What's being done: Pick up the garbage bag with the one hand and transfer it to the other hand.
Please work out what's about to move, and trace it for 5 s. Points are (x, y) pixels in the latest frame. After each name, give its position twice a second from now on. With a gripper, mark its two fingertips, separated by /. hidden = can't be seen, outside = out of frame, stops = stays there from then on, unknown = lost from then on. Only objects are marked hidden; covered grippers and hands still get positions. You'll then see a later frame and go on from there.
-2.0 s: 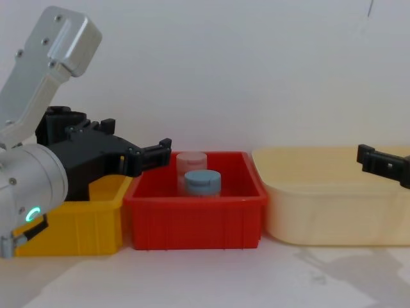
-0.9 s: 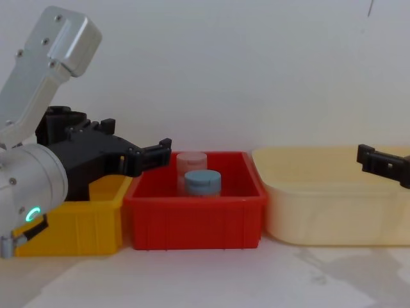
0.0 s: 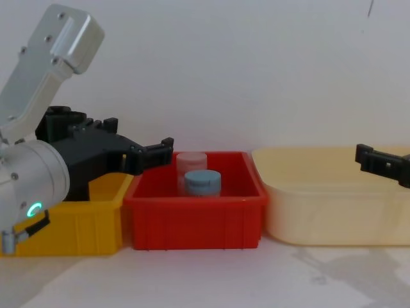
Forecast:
black garbage bag roll: (67, 167) (67, 167) (67, 167) (67, 167) (67, 167) (67, 167) (67, 167) (69, 166) (74, 165) stops
left gripper: (170, 151)/(113, 129) (161, 108)/(102, 90) (104, 107)/(59, 94) (47, 105)/(17, 98) (37, 112)/(7, 108) (58, 126)/(18, 123) (82, 137)/(34, 135) (111, 140)/(59, 137) (119, 141)/(67, 139) stops
right gripper: (359, 155)/(409, 139) (337, 116)/(398, 110) (273, 118)/(321, 111) (209, 120)/(245, 112) (175, 124)/(205, 115) (162, 129)/(190, 120) (151, 133)/(178, 124) (150, 134)/(177, 124) (146, 143)/(172, 132) (148, 154)/(174, 142) (163, 160)/(192, 148)

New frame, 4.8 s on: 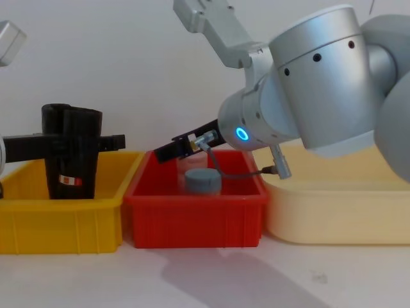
black garbage bag roll: (77, 165) (77, 165) (77, 165) (77, 165) (77, 165) (81, 165) (87, 166) (87, 166) (87, 166) (95, 118) (105, 58)
toothpick jar with blue lid: (203, 196) (203, 196) (203, 196) (203, 196) (201, 196) (200, 196) (199, 196) (199, 196) (199, 196) (215, 153) (235, 99)
left gripper: (122, 142)/(70, 139) (122, 142)/(70, 139) (122, 142)/(70, 139) (122, 142)/(70, 139) (122, 142)/(70, 139) (119, 142)/(75, 141) (114, 141)/(82, 142) (113, 141)/(82, 142) (113, 141)/(82, 142) (121, 92)/(89, 92) (131, 31)/(98, 30)
right gripper: (157, 156)/(183, 144) (173, 166)/(205, 153) (175, 182)/(215, 169) (172, 187)/(216, 175) (176, 187)/(213, 177) (176, 187)/(212, 178) (176, 187)/(211, 178) (176, 187)/(211, 178) (176, 187)/(211, 178) (193, 138)/(228, 132) (216, 77)/(249, 75)

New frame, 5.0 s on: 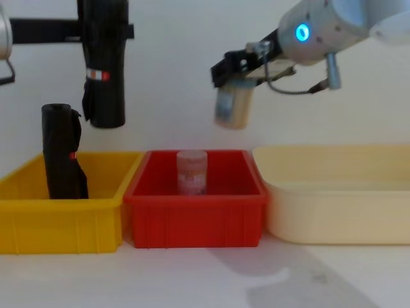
black garbage bag roll: (105, 58) (135, 49) (164, 39) (184, 31) stops
toothpick jar with blue lid: (235, 99) (289, 114) (344, 129) (375, 148) (371, 171) (369, 180) stops
left gripper: (131, 31)/(98, 30) (159, 21)/(131, 19) (187, 10)/(165, 8) (206, 3)/(187, 1) stops
right gripper: (216, 77)/(249, 75) (268, 94)/(302, 92) (320, 111)/(355, 108) (350, 129)/(387, 126) (340, 136)/(393, 131) (330, 131)/(388, 128) (315, 113)/(369, 112) (284, 88)/(334, 89) (258, 78)/(306, 78) (230, 70)/(271, 71) (201, 62)/(234, 64)

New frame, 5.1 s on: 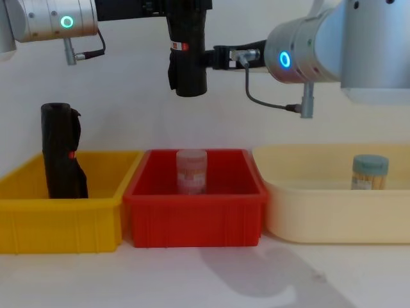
black garbage bag roll: (187, 31) (187, 31) (187, 31) (187, 31) (188, 33) (189, 34) (188, 35) (188, 35) (188, 35) (193, 34) (229, 23)
left gripper: (209, 2)/(190, 1) (209, 2)/(190, 1) (209, 2)/(190, 1) (209, 2)/(190, 1) (210, 4)/(192, 3) (211, 5)/(192, 4) (211, 5)/(192, 4) (211, 6)/(192, 4) (212, 5)/(191, 5) (217, 2)/(184, 8) (217, 2)/(184, 6)
right gripper: (195, 60)/(227, 62) (175, 50)/(211, 54) (166, 47)/(206, 50) (162, 53)/(206, 55) (157, 58)/(208, 59) (156, 64)/(209, 64) (161, 65)/(205, 65) (165, 65)/(201, 66) (164, 66)/(201, 66) (170, 64)/(207, 65) (206, 54)/(241, 55)

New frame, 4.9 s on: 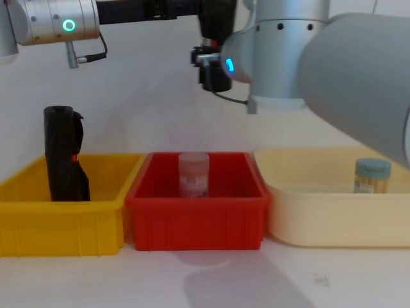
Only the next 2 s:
black garbage bag roll: (217, 26) (279, 12) (312, 31) (326, 80) (333, 175)
right gripper: (193, 56)/(229, 58) (255, 44)/(290, 46) (291, 64)/(326, 65) (304, 90)/(344, 88) (303, 103)/(357, 98)

